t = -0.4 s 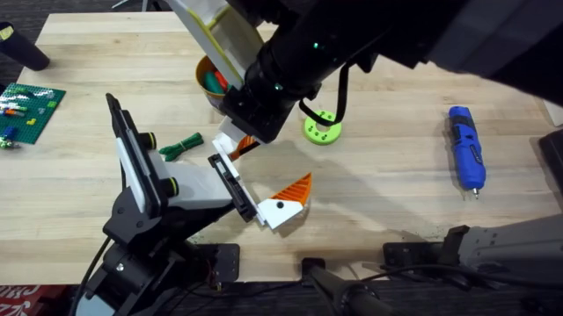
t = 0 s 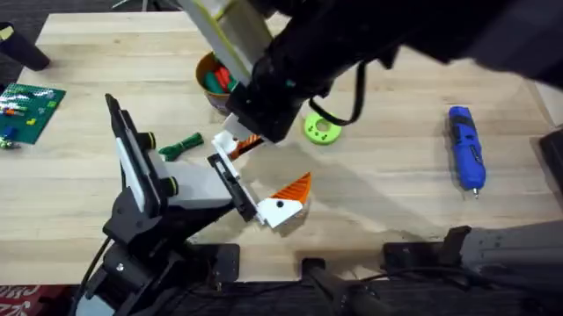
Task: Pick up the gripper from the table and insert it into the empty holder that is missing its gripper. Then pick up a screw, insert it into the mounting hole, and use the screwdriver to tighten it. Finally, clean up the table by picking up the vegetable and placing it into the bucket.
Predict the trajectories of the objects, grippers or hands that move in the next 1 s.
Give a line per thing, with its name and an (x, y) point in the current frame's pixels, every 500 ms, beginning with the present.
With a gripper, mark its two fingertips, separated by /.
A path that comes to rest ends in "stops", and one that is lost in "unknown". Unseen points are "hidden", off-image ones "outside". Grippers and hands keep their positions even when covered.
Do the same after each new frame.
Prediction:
right gripper: (284, 57)/(256, 86) (285, 58)/(257, 87) (275, 64)/(247, 93)

